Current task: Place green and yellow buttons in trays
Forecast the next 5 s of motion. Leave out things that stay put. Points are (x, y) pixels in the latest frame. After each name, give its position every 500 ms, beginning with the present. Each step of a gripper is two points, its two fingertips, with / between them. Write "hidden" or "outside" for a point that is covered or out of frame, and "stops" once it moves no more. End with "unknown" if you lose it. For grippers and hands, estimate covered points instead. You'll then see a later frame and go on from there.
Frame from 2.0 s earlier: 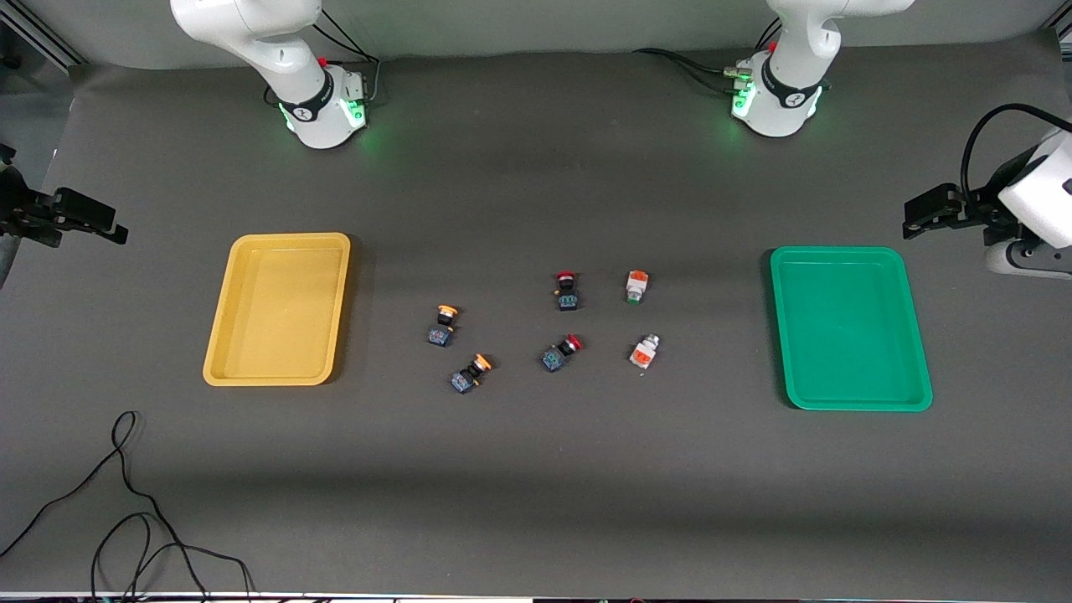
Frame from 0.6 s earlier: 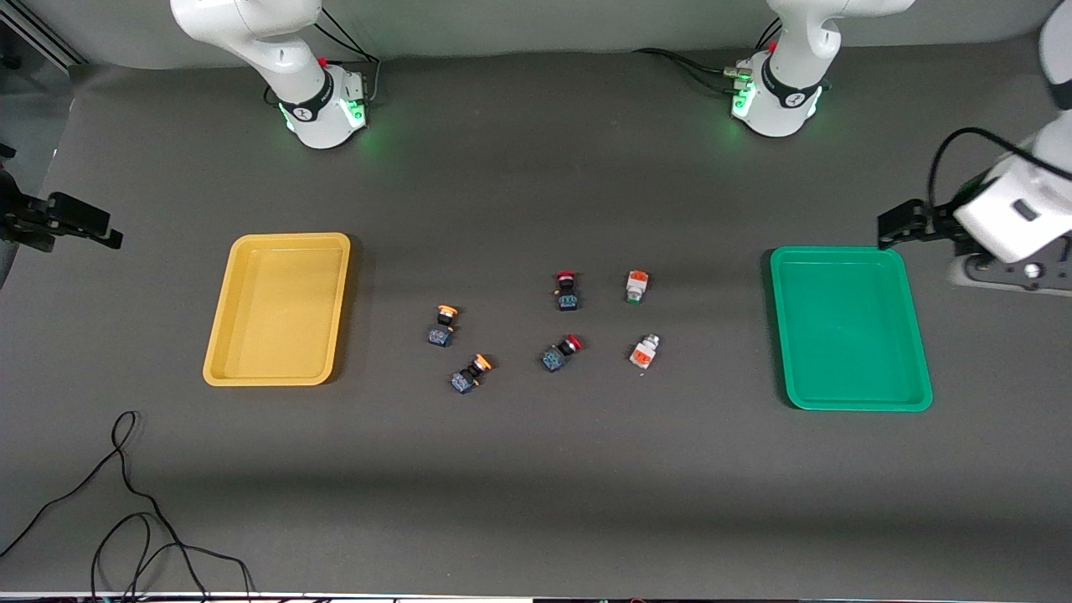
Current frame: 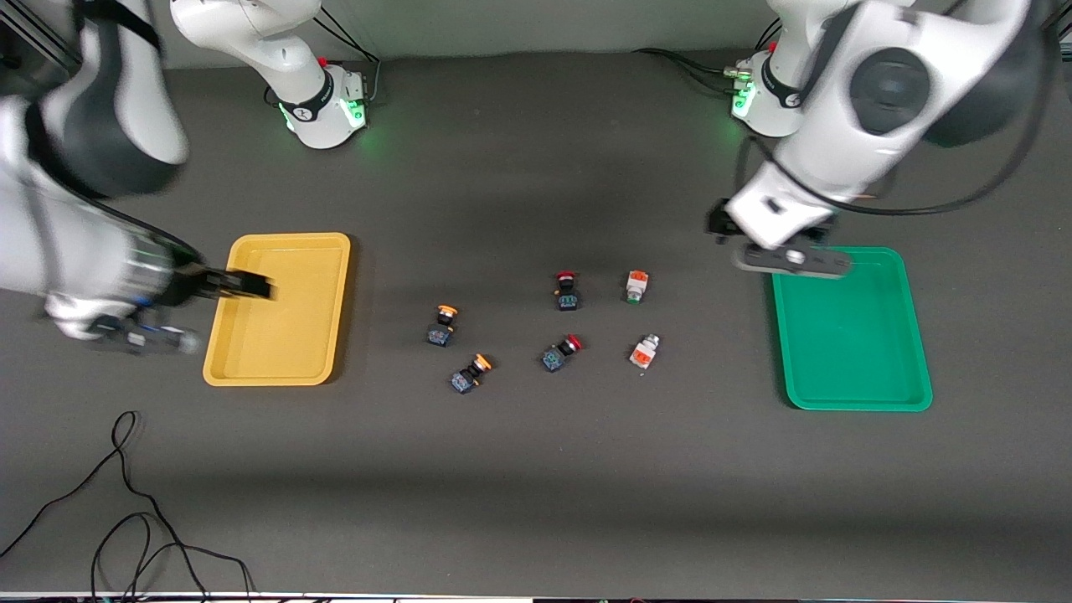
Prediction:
yellow-capped black button: (442, 325) (442, 325) (442, 325) (442, 325) (442, 325) (394, 319) (281, 314) (255, 323) (267, 339) stops
green button with white and orange body: (637, 286) (637, 286) (637, 286) hidden hidden hidden hidden hidden (833, 328) stops
robot's left gripper: (725, 240)/(786, 245) (648, 220)/(705, 226) (627, 243)/(675, 250) (616, 261)/(658, 270) (615, 271)/(656, 280) (621, 280)/(652, 286) (634, 286)/(652, 288) (735, 304)/(757, 304) (838, 322)/(859, 322) (814, 324)/(845, 325) (809, 329)/(860, 328)
robot's right gripper: (212, 291)/(266, 292) (374, 338)/(418, 346) (425, 333)/(466, 342) (415, 332)/(453, 341) (428, 334)/(445, 338) (385, 331)/(404, 336) (252, 326)/(273, 328) (242, 334)/(260, 335) (232, 351)/(260, 351) (173, 360)/(219, 357) (100, 346)/(156, 336)

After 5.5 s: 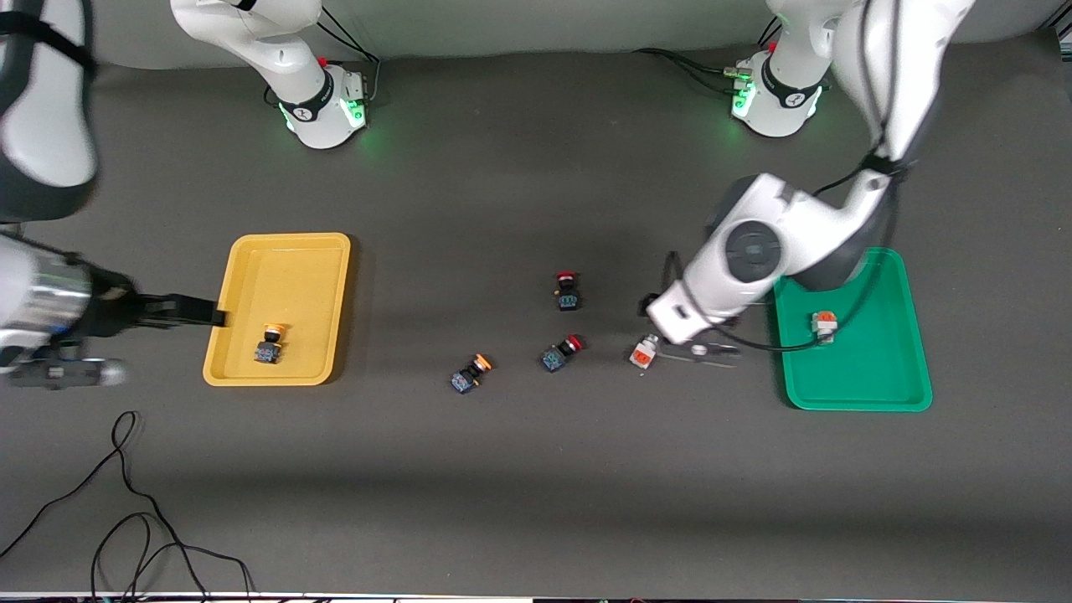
yellow-capped black button: (471, 373) (471, 373) (471, 373) (471, 373) (471, 373) (462, 373) (388, 354) (296, 323) (277, 311) (293, 313) (301, 316)
green button with white and orange body: (645, 352) hidden hidden hidden hidden (894, 337) (881, 325) (872, 317) stops
robot's left gripper: (655, 320)/(704, 328) (621, 335)/(665, 344) (622, 347)/(660, 353) (633, 356)/(652, 358) (693, 358)/(715, 354) (858, 342)/(881, 338) (861, 327)/(881, 325) (858, 315)/(894, 314) (900, 308)/(954, 305) (956, 247)/(1018, 244) (955, 225)/(1023, 228)
robot's right gripper: (170, 323)/(222, 321) (303, 336)/(352, 341) (394, 371)/(436, 385) (443, 373)/(481, 387) (447, 374)/(483, 387) (453, 383)/(474, 391) (379, 370)/(403, 378) (275, 333)/(302, 336) (261, 321)/(283, 323) (287, 318)/(313, 323) (210, 324)/(257, 324)

